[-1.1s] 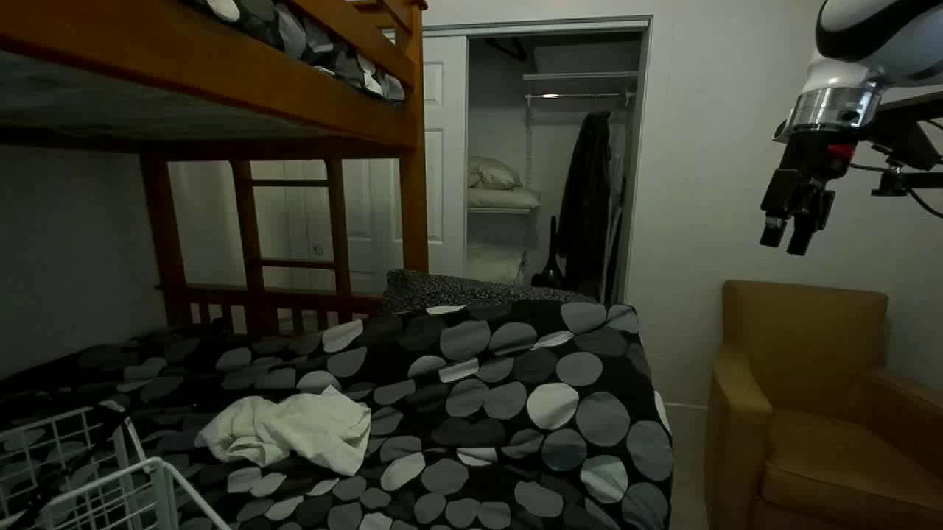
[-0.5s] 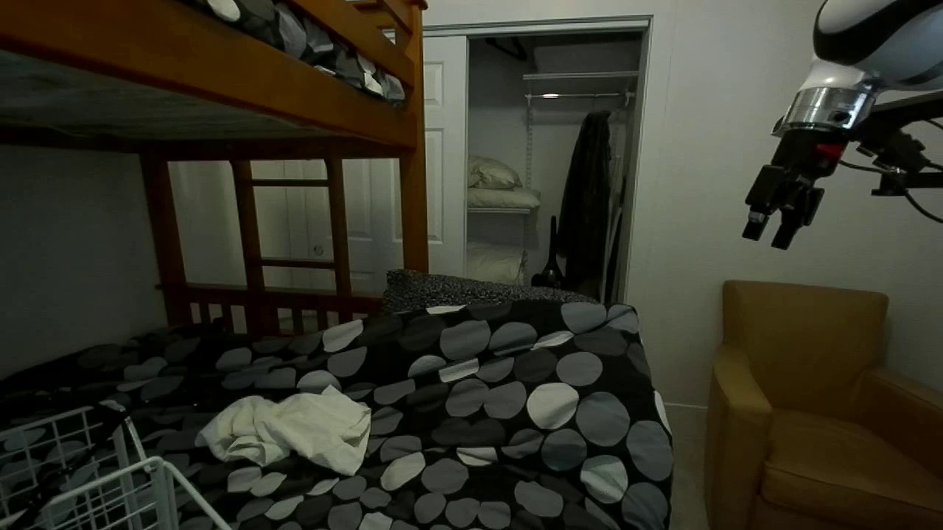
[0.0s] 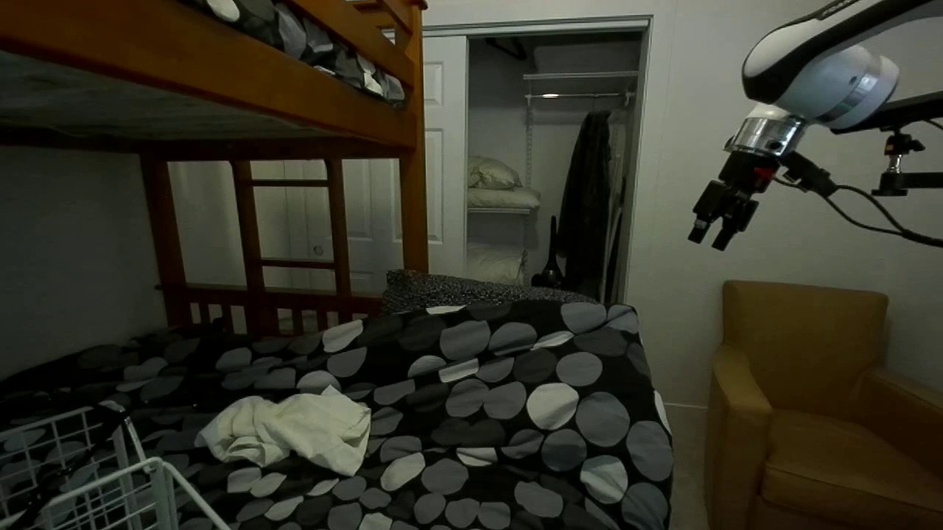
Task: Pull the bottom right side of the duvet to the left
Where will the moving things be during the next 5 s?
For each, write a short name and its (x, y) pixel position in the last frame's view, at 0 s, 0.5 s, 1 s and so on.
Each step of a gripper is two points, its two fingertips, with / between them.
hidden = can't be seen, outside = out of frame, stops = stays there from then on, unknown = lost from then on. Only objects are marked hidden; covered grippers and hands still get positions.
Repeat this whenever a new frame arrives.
gripper: (717, 249)/(695, 243) (665, 260)/(653, 262) (657, 270)/(646, 273) (646, 267)/(642, 278) (615, 287)/(618, 300) (598, 305)/(606, 310) (599, 313)/(601, 315) (594, 310)/(594, 310) (553, 274)/(554, 274) (549, 270)/(549, 270) (478, 264)/(479, 264)

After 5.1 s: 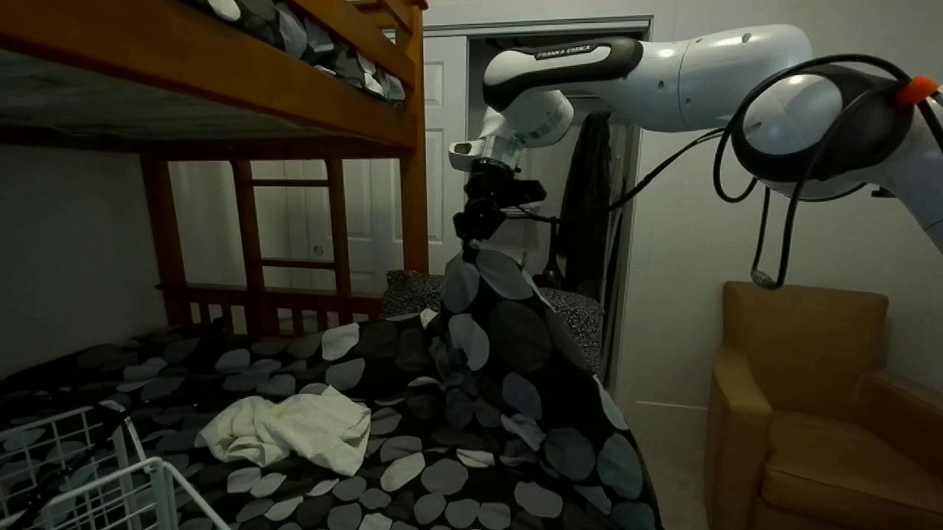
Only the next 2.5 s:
black duvet with gray dots: (383, 411) (369, 412) (350, 421) (330, 431) (312, 439) (312, 439)
gripper: (468, 262)/(468, 262) (438, 260)/(439, 260) (371, 301)/(372, 301) (339, 340)/(342, 339) (349, 310)/(387, 302) (404, 288)/(450, 275)

